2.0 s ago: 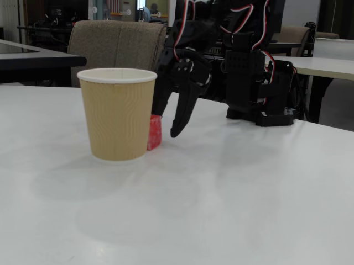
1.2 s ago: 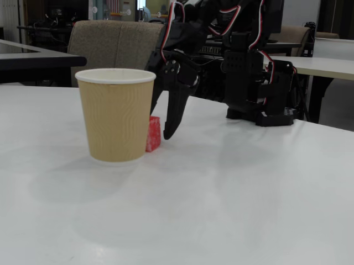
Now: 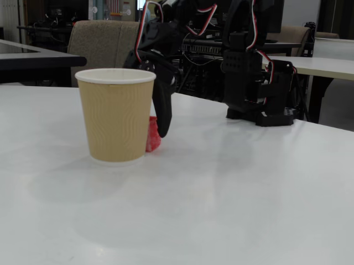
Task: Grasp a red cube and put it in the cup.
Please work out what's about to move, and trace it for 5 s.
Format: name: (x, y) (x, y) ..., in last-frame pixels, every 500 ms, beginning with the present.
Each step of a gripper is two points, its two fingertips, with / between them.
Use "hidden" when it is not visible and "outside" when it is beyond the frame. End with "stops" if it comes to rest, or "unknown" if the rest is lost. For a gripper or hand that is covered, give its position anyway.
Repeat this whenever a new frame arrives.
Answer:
red cube: (145, 134) (142, 133) (137, 131) hidden (117, 82) (122, 70) (129, 49) (133, 42) (135, 44) (126, 43) (116, 40)
black robot gripper: (128, 134)/(163, 136) (128, 134)/(151, 140) (128, 135)/(143, 139) (118, 109)/(133, 113) (111, 92)/(124, 95) (112, 73)/(125, 75) (119, 52)/(133, 53) (123, 46)/(137, 47) (125, 49)/(140, 50) (116, 48)/(130, 48) (105, 45)/(126, 42)

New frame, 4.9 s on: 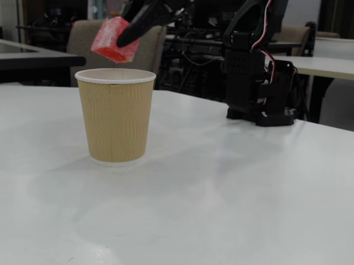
black robot gripper: (105, 44)/(118, 45) (103, 48)/(154, 30) (102, 41)/(152, 19) (102, 40)/(124, 31) (115, 50)/(117, 51) (149, 82)/(152, 82) (187, 117)/(190, 117) (182, 103)/(185, 104) (183, 95)/(186, 95) (188, 106)/(191, 106) (189, 109)/(192, 110)

